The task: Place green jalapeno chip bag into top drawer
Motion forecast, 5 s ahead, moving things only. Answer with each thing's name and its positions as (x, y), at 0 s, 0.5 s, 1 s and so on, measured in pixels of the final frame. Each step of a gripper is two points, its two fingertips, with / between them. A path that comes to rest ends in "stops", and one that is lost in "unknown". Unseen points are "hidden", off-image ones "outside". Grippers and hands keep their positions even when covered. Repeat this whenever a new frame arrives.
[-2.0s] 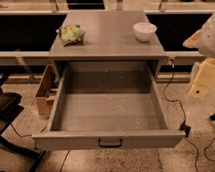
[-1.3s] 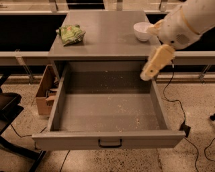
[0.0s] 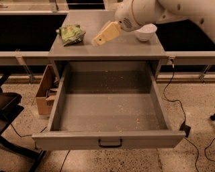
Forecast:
green jalapeno chip bag: (71, 35) (71, 35) (71, 35) (71, 35) (71, 35) (71, 35) (69, 34) (68, 33) (67, 33) (68, 32) (68, 27)
robot gripper: (94, 43)/(114, 6) (87, 40)/(108, 12) (80, 39)/(101, 17) (75, 41)/(95, 20) (69, 41)/(89, 22) (63, 41)/(83, 23) (62, 40)/(76, 25) (64, 37)/(71, 27) (66, 35)/(68, 30) (67, 33)/(68, 29) (67, 26)/(69, 23)

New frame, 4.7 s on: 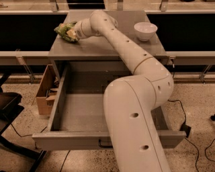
green jalapeno chip bag: (68, 32) (70, 21) (83, 9) (96, 11) (104, 36) (111, 61) (113, 79) (113, 86) (113, 88) (119, 101) (119, 112)
robot gripper: (67, 33)/(68, 29) (70, 21)/(71, 17) (83, 8)/(84, 6) (96, 9)/(98, 8) (104, 34)/(106, 32) (113, 60)/(114, 55) (116, 79)/(117, 74) (115, 86)/(116, 82) (115, 88)/(116, 84) (111, 89)/(118, 84) (106, 93)/(127, 82)

